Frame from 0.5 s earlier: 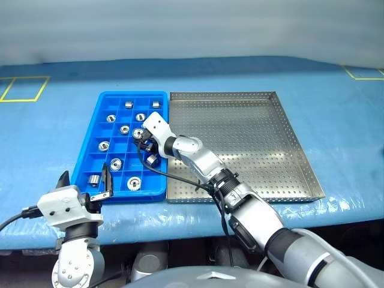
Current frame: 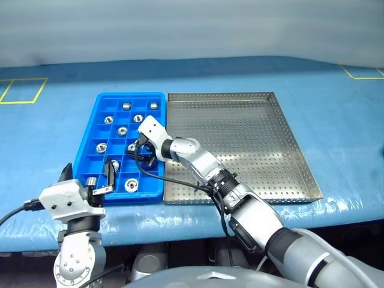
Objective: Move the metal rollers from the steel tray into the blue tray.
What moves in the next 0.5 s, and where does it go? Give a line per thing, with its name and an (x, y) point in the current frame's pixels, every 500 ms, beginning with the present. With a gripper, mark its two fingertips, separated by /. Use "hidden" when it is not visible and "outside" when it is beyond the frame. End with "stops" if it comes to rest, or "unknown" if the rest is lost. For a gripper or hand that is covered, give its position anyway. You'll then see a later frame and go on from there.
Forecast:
left gripper: (70, 163)/(108, 157) (95, 139)/(130, 138)
right gripper: (127, 153)/(141, 136) (143, 126)/(164, 111)

